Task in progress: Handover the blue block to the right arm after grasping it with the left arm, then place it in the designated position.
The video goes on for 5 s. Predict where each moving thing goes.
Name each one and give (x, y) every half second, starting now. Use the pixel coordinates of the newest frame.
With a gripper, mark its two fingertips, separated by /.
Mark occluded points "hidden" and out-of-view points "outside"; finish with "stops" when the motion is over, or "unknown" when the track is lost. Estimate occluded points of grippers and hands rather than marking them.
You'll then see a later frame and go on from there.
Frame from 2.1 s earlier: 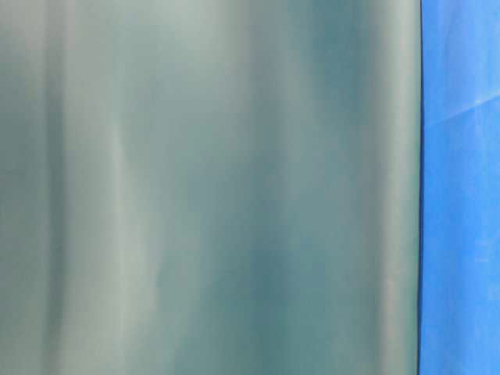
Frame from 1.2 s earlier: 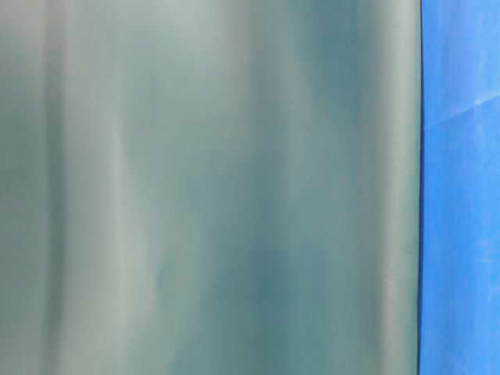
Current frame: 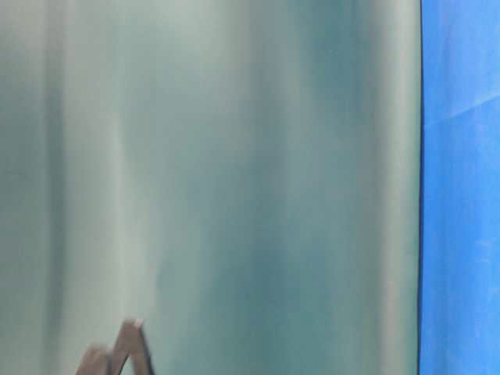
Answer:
left gripper: (98, 348)/(134, 321) (159, 301)/(184, 281) (220, 255)/(234, 242) (238, 264)/(249, 247) (245, 285)/(255, 262) (254, 295)/(261, 269) (263, 298)/(268, 271) (272, 301)/(275, 273) outside outside outside

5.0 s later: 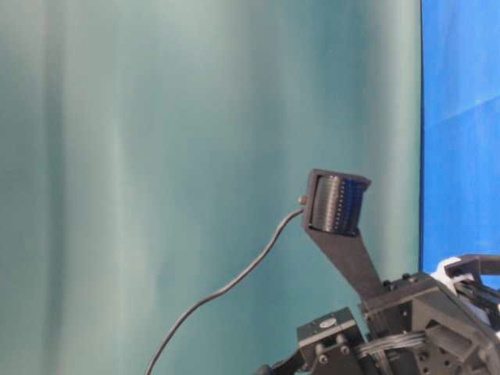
blue block: hidden hidden hidden hidden (364, 288) (251, 300) (222, 304) (220, 304) (219, 303) (196, 270) (119, 276)
left gripper: outside outside outside outside (409, 300)/(397, 276) (288, 313)/(282, 288) (259, 317)/(256, 293) (257, 316)/(255, 292) (255, 314)/(253, 291) (228, 267)/(232, 251) (135, 263)/(155, 250)

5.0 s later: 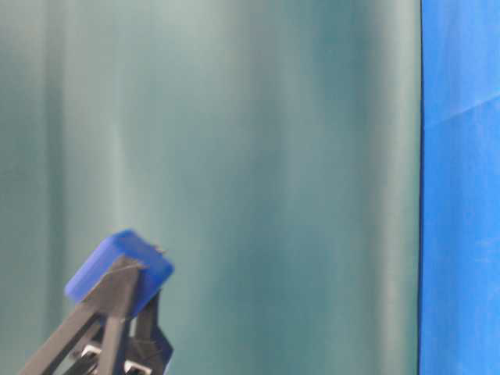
blue block: (120, 276) (83, 297) (81, 298) (83, 298) (83, 298) (83, 298) (85, 298) (86, 298) (91, 298) (91, 298) (86, 299)
left gripper: (136, 262)/(156, 249) (90, 282)/(116, 265) (89, 282)/(115, 266) (91, 282)/(116, 266) (91, 282)/(117, 266) (91, 282)/(117, 266) (93, 281)/(118, 265) (94, 280)/(119, 265) (99, 282)/(125, 266) (99, 282)/(125, 266) (95, 284)/(120, 268)
right gripper: outside outside outside outside outside outside outside outside (43, 72)/(145, 62) (37, 238)/(137, 223) (33, 328)/(134, 316)

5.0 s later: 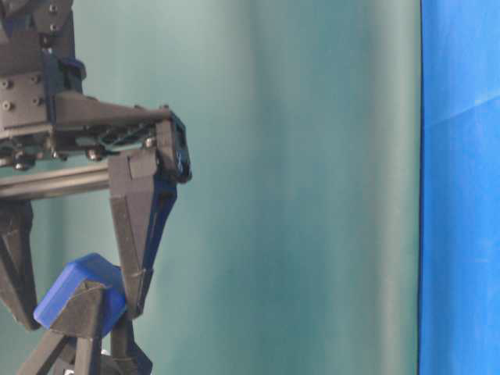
blue block: (86, 299) (86, 300) (87, 300) (87, 300) (88, 285) (92, 245) (92, 197) (92, 149) (89, 122) (88, 112) (91, 111)
left gripper: (95, 284)/(120, 268) (95, 283)/(121, 268) (95, 283)/(121, 268) (94, 284)/(123, 269) (93, 289)/(127, 270) (94, 292)/(128, 272) (91, 293)/(126, 273) stops
right gripper: (33, 328)/(134, 316) (41, 331)/(137, 318) (46, 332)/(138, 319) (47, 331)/(137, 319) (52, 317)/(139, 302) (59, 275)/(139, 259) (58, 218)/(128, 210) (57, 161)/(117, 160) (63, 128)/(94, 135) (69, 117)/(85, 126) (73, 117)/(89, 125)

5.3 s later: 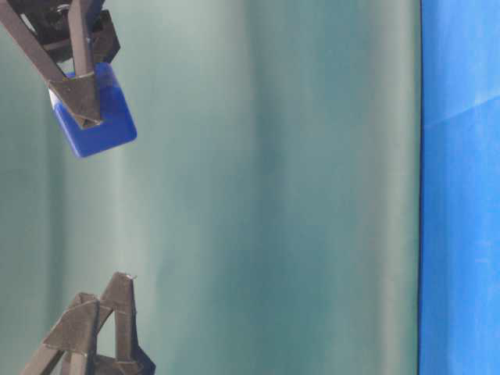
blue block: (93, 111) (109, 105) (158, 86) (199, 74) (279, 104) (411, 192) (484, 241) hidden hidden hidden hidden
left gripper: (87, 295)/(123, 274) (87, 295)/(123, 274) (88, 295)/(123, 274) (90, 295)/(125, 274) (92, 295)/(126, 274) (93, 295)/(127, 274) (95, 294)/(129, 274) (98, 294)/(131, 275) (101, 293)/(133, 275) stops
right gripper: (75, 116)/(91, 125) (92, 111)/(109, 119) (145, 94)/(168, 94) (181, 91)/(213, 82) (260, 125)/(300, 113) (392, 208)/(428, 202) (465, 254)/(498, 252) outside outside outside (352, 198)/(375, 195)

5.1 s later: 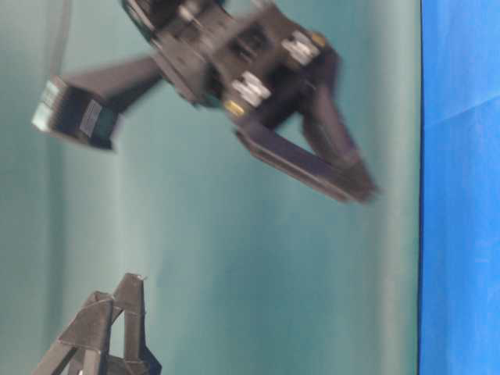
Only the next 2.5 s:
right gripper: (352, 198)/(375, 195) (215, 112)/(227, 108) (170, 78)/(166, 57) (144, 81)/(123, 53) (138, 84)/(113, 56) (139, 85)/(113, 58)

